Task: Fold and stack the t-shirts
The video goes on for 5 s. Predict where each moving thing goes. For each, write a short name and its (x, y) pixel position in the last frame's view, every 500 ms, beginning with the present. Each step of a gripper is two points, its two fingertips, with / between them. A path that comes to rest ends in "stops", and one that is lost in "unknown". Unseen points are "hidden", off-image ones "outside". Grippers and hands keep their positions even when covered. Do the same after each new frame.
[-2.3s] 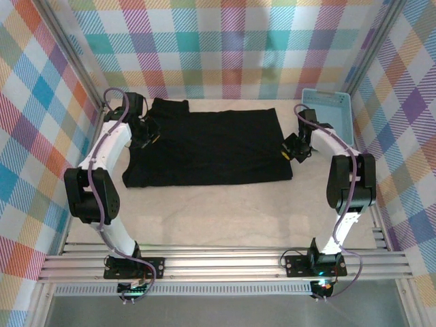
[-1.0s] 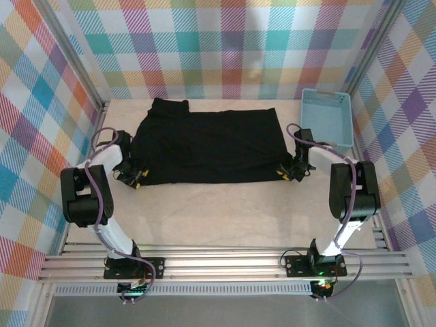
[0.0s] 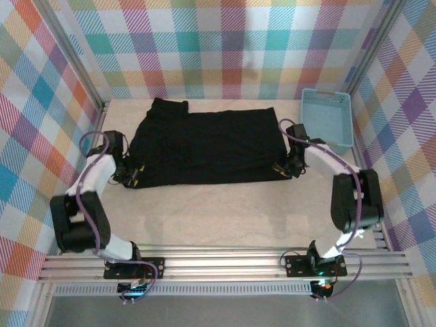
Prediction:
black t-shirt: (206, 146) (206, 155) (207, 163) (208, 166) (208, 166) (204, 176) (200, 187) stops
robot's left gripper: (136, 181)/(141, 171) (143, 189)/(148, 181) (138, 216)/(143, 206) (134, 191)/(139, 181) (144, 191)/(150, 183) (140, 211)/(145, 202) (137, 226)/(142, 217) (130, 181)/(137, 171) (139, 138)/(148, 128) (143, 131)/(153, 123) (145, 130)/(155, 123)
robot's right gripper: (277, 169)/(281, 171) (274, 173)/(278, 174) (276, 196)/(280, 198) (278, 198)/(282, 200) (278, 197)/(282, 200) (277, 199)/(282, 202) (276, 210)/(281, 212) (273, 180)/(282, 183) (268, 142)/(277, 145) (269, 137)/(278, 140) (272, 140)/(273, 140)

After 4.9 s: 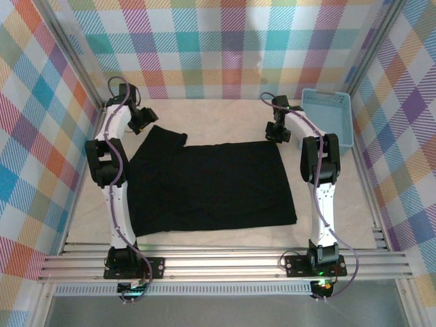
black t-shirt: (200, 187) (200, 187) (200, 186) (200, 184) (200, 183) (201, 190) (202, 198) (203, 201) stops
robot's left gripper: (144, 129)/(154, 121) (149, 130)/(160, 124) (150, 131)/(156, 128) (153, 130)/(154, 130) (142, 118)/(143, 118) (131, 147)/(131, 147) (131, 186)/(131, 186) (134, 196)/(134, 195) (133, 208)/(133, 208) (131, 214)/(131, 214) (131, 218)/(131, 218)
robot's right gripper: (271, 140)/(274, 140) (272, 140)/(272, 140) (271, 140)/(271, 141) (271, 139)/(271, 139) (272, 136)/(272, 136) (276, 147)/(276, 147) (284, 169)/(284, 169) (289, 170)/(289, 170) (289, 181)/(289, 181) (291, 181)/(291, 181) (293, 187)/(293, 187)

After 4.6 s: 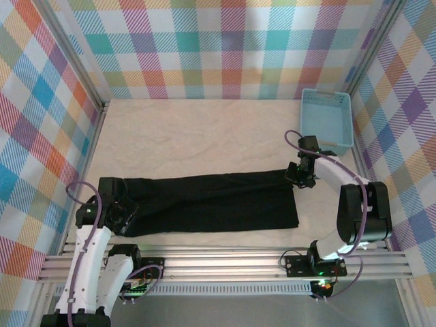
black t-shirt: (204, 203) (205, 203) (205, 204) (206, 204) (206, 204) (206, 187) stops
robot's left gripper: (130, 215)/(130, 215) (132, 219)/(132, 219) (130, 217)/(135, 208) (140, 186)/(145, 181) (128, 185)/(130, 183) (129, 167)/(129, 167) (137, 157)/(141, 152) (156, 173)/(162, 168) (166, 178)/(170, 176) (172, 179)/(172, 179) (171, 185)/(171, 185)
robot's right gripper: (292, 181)/(292, 181) (292, 187)/(293, 187) (293, 177)/(299, 180) (279, 182)/(283, 184) (278, 174)/(281, 176) (280, 162)/(282, 164) (281, 162)/(283, 164) (280, 184)/(282, 185) stops

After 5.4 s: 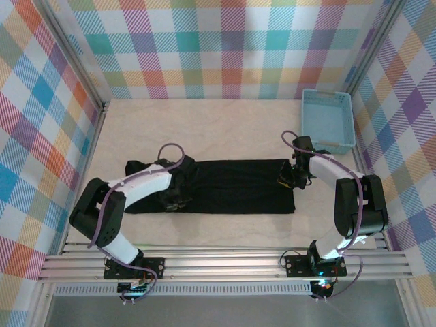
robot's left gripper: (177, 207)/(179, 206) (156, 190)/(164, 184) (140, 207)/(147, 201) (143, 206)/(148, 201) (143, 206)/(147, 202) (146, 205)/(146, 205) (142, 199)/(142, 199) (138, 188)/(138, 188) (130, 195)/(133, 192) (137, 166)/(140, 164) (129, 164)/(129, 163)
robot's right gripper: (281, 182)/(284, 183) (281, 182)/(283, 183) (281, 181)/(283, 183) (280, 181)/(283, 183) (280, 181)/(283, 182) (280, 181)/(282, 182) (280, 181)/(282, 182) (280, 183)/(282, 184) (280, 183)/(282, 184) (276, 169)/(278, 170) (277, 168)/(278, 169)

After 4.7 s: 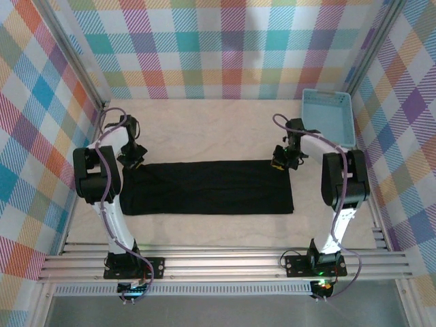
black t-shirt: (205, 188) (203, 184) (202, 184) (201, 183) (201, 183) (204, 181) (216, 173) (211, 167) stops
robot's left gripper: (136, 167)/(137, 166) (128, 160)/(131, 157) (136, 162)/(138, 160) (132, 166)/(132, 166) (140, 179)/(141, 177) (153, 163)/(153, 162) (207, 125)/(208, 124) (208, 101)/(215, 93) (176, 197)/(183, 193) (183, 227)/(191, 223) (187, 224)/(187, 224)
robot's right gripper: (275, 166)/(276, 166) (276, 168)/(278, 169) (278, 167)/(280, 168) (277, 170)/(279, 171) (276, 167)/(279, 167) (277, 176)/(279, 177) (253, 214)/(256, 215) (224, 199)/(231, 202) (247, 215)/(255, 217) (241, 218)/(249, 219) (238, 217)/(238, 217)

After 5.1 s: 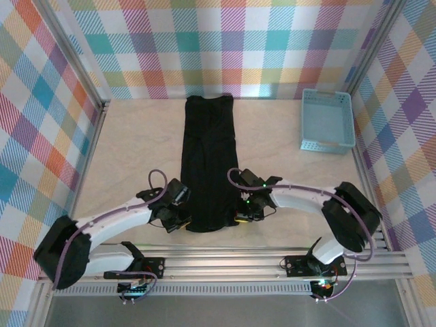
black t-shirt: (210, 166) (211, 172) (211, 156) (211, 151) (211, 151) (211, 151) (211, 146) (217, 162) (219, 170) (220, 175) (221, 181)
robot's left gripper: (187, 222)/(187, 222) (184, 228)/(184, 227) (182, 186)/(182, 186) (185, 160)/(187, 158) (170, 193)/(181, 182) (178, 200)/(184, 193) (185, 184)/(185, 184) (187, 197)/(187, 196) (187, 221)/(187, 221) (180, 230)/(189, 221) (184, 236)/(193, 228)
robot's right gripper: (238, 220)/(238, 220) (242, 235)/(242, 235) (238, 184)/(238, 184) (232, 157)/(236, 160) (236, 181)/(245, 186) (231, 192)/(238, 198) (232, 183)/(232, 183) (239, 197)/(239, 197) (247, 218)/(247, 218) (249, 221)/(250, 221) (249, 222)/(249, 222)

